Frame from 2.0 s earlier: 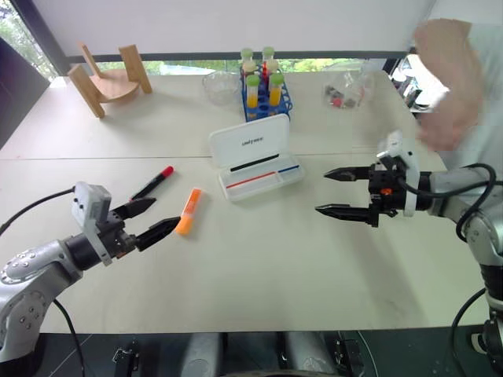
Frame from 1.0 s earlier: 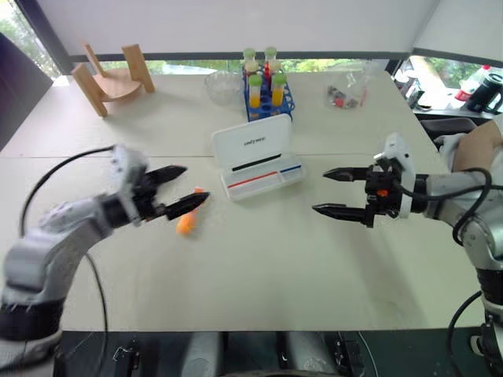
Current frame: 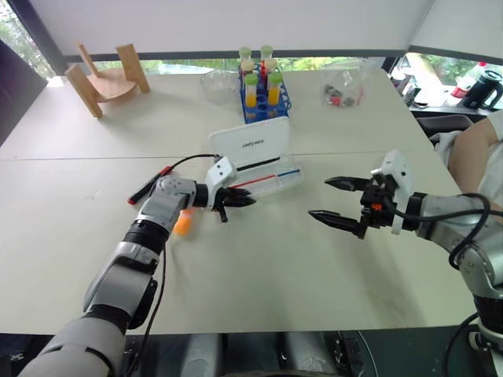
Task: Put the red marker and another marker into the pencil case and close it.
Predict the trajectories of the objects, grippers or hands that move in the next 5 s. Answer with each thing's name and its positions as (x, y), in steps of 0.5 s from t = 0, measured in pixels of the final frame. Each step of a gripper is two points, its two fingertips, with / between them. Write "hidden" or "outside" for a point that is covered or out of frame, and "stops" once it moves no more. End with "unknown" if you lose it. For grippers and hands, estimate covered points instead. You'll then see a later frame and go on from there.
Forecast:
translucent white pencil case: (256, 161) (262, 194) stops
black marker with red cap: (152, 185) (152, 185) (152, 185) (152, 185) (152, 185) (155, 185) (221, 192) (260, 203) (258, 211) stops
orange highlighter: (188, 211) (188, 211) (188, 211) (188, 211) (188, 211) (188, 211) (188, 211) (188, 211) (188, 211) (188, 207) (189, 185)
left gripper: (251, 192)/(256, 201) (244, 229)/(247, 233) (244, 221)/(248, 245) (128, 156)/(156, 174) (140, 179)/(163, 189) (157, 181)/(163, 185) (223, 187)/(227, 194) (252, 187)/(256, 201) (202, 170)/(220, 189) (189, 193)/(212, 198) (196, 170)/(209, 178)
right gripper: (325, 181)/(308, 212) (324, 176)/(308, 207) (321, 174)/(307, 207) (318, 173)/(304, 204) (317, 170)/(304, 203) (317, 190)/(310, 226) (326, 186)/(315, 222) (331, 183)/(316, 219) (328, 182)/(314, 217) (322, 180)/(309, 216) (323, 178)/(310, 213)

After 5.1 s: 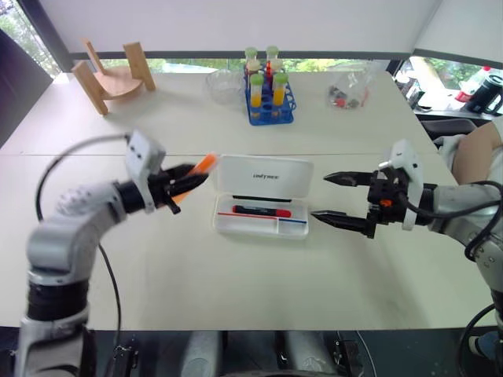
translucent white pencil case: (259, 197) (259, 197) (259, 197) (259, 197) (259, 197) (259, 197) (259, 197) (259, 197) (259, 197) (259, 199) (257, 210)
orange highlighter: (189, 181) (241, 215) (244, 223) stops
small black eraser: hidden hidden hidden hidden (385, 207) (370, 207) (320, 213) (294, 220) (295, 224) stops
left gripper: (197, 166)/(209, 174) (249, 205)/(251, 226) (241, 196)/(244, 228) (200, 168)/(213, 198) (179, 177)/(196, 205) (178, 185)/(194, 212) (177, 184)/(193, 209) (178, 175)/(190, 193) (179, 161)/(185, 170) (199, 158)/(201, 161) (234, 179)/(235, 182)
right gripper: (323, 177)/(310, 213) (329, 179)/(315, 214) (340, 178)/(322, 209) (377, 169)/(350, 191) (405, 203)/(376, 216) (371, 201)/(359, 208) (315, 208)/(313, 214) (294, 199)/(291, 215) (302, 178)/(297, 209) (317, 165)/(306, 203) (326, 172)/(311, 208)

